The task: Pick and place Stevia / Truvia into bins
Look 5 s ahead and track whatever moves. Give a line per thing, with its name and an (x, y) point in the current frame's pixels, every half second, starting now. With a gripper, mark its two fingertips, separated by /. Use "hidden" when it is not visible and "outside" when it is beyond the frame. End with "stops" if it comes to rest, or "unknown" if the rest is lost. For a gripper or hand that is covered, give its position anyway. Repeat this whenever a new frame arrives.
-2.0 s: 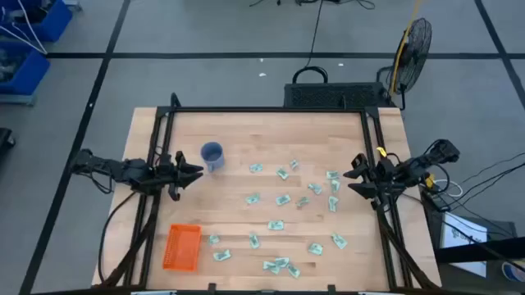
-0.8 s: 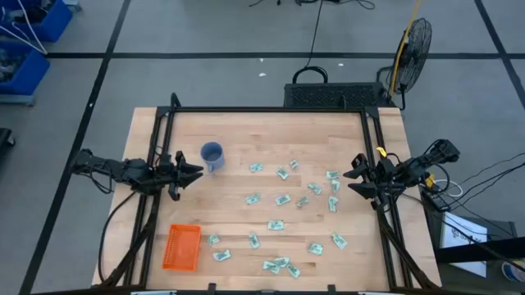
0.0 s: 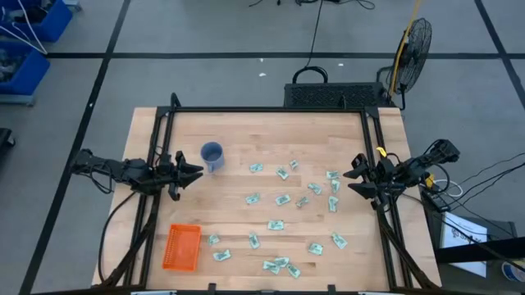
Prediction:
robot's left gripper: (203, 169)/(203, 174) (203, 169)/(203, 174) (203, 169)/(203, 174) (203, 169)/(203, 174) (202, 163)/(202, 168) (200, 155)/(200, 160) (187, 144)/(186, 149) (224, 199)/(223, 206) (219, 233)/(219, 240) (216, 229)/(217, 235) (214, 231)/(214, 237)
robot's right gripper: (344, 188)/(340, 179) (344, 188)/(340, 179) (344, 188)/(340, 179) (344, 188)/(340, 179) (345, 188)/(341, 178) (342, 173)/(340, 164) (341, 172)/(340, 164) (306, 195)/(305, 184) (299, 184)/(300, 173) (298, 172)/(299, 161) (297, 174)/(299, 164)

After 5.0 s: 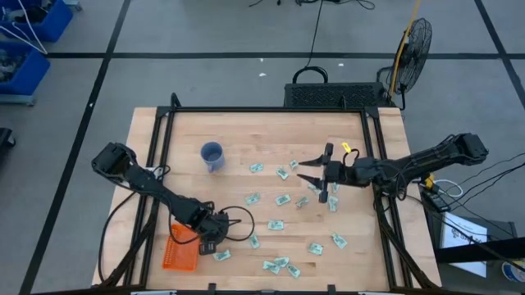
green sweetener packet: hidden hidden (205, 227) hidden hidden hidden (187, 238) stops
robot's left gripper: (214, 231)/(214, 237) (221, 224)/(221, 225) (207, 223)/(207, 223) (180, 238)/(180, 238) (178, 236)/(180, 238) (190, 229)/(195, 233) (220, 217)/(223, 221) (230, 199)/(232, 204) (233, 196)/(236, 201) (234, 196)/(237, 202) (238, 188)/(241, 193)
robot's right gripper: (297, 174)/(299, 164) (298, 177)/(299, 167) (297, 175)/(299, 165) (298, 172)/(299, 162) (298, 172)/(299, 161) (289, 181)/(290, 171) (287, 169)/(289, 161) (292, 167)/(293, 159) (295, 167)/(296, 159) (294, 167)/(294, 163) (285, 165)/(285, 165)

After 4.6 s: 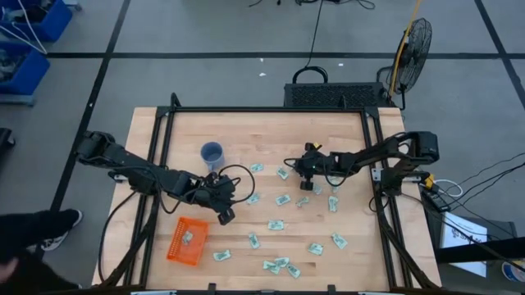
green sweetener packet: hidden hidden (274, 180) (274, 180) (274, 180) (274, 180) (274, 180) (267, 184) (249, 194) hidden hidden
robot's left gripper: (235, 196)/(237, 202) (240, 186)/(243, 191) (258, 190)/(260, 196) (273, 191)/(275, 198) (271, 180)/(273, 186) (276, 178)/(277, 184) (277, 180)/(277, 181) (276, 180)/(276, 180) (251, 195)/(251, 195) (201, 228)/(202, 228) (185, 236)/(186, 237)
robot's right gripper: (293, 167)/(294, 165) (280, 168)/(280, 168) (274, 181)/(274, 181) (274, 181)/(274, 181) (274, 182)/(274, 182) stops

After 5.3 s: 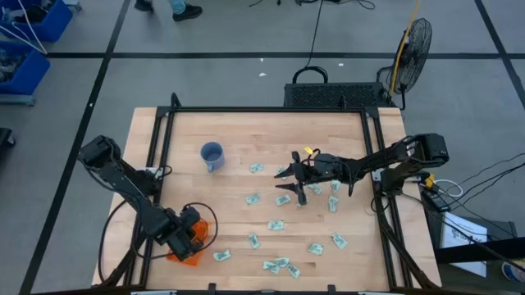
robot's left gripper: (187, 232)/(190, 235) (197, 222)/(199, 225) (236, 184)/(238, 188) (241, 171)/(243, 174) (241, 172)/(243, 175) (241, 172)/(243, 176) (241, 174)/(243, 178) (243, 181)/(245, 185) stops
robot's right gripper: (275, 186)/(274, 178) (275, 186)/(274, 178) (280, 177)/(281, 170) (280, 174)/(282, 168) (281, 171)/(283, 165) (281, 169)/(282, 168) (271, 180)/(271, 180) (277, 179)/(278, 175) (280, 180)/(282, 171) (285, 178)/(286, 172) (277, 179)/(277, 178)

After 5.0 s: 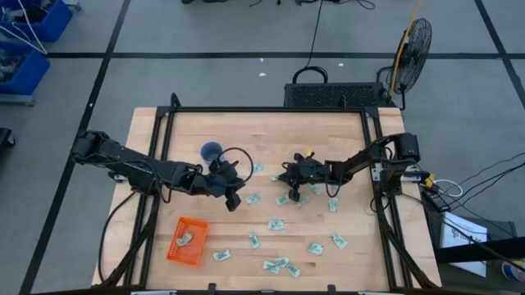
green sweetener packet: (276, 178) (242, 206) (215, 224) (200, 232) (199, 231) (198, 230) (197, 229) (197, 229) hidden hidden hidden
robot's left gripper: (244, 181)/(246, 184) (238, 159)/(240, 163) (234, 150)/(237, 153) (235, 153)/(238, 156) (235, 153)/(238, 156) (234, 157)/(236, 161) (237, 174)/(238, 178) (236, 231)/(235, 235) (228, 248)/(228, 253) stops
robot's right gripper: (277, 179)/(277, 178) (246, 204)/(246, 203) (208, 222)/(207, 221) (200, 229)/(199, 226) (201, 232)/(199, 224) (225, 225)/(223, 219) (279, 202)/(278, 195) (293, 188)/(293, 182) (293, 176)/(293, 169) (293, 168)/(293, 161) (293, 168)/(293, 161)

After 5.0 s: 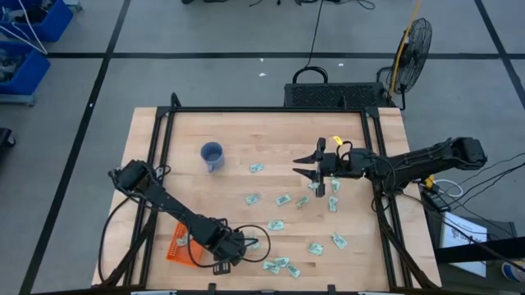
robot's left gripper: (225, 250)/(225, 254) (226, 249)/(226, 249) (210, 226)/(210, 226) (193, 234)/(193, 234) (188, 228)/(190, 231) (222, 223)/(222, 225) (249, 180)/(251, 187) (254, 165)/(256, 172) (256, 162)/(259, 169) (259, 168)/(259, 168) (259, 171)/(260, 171)

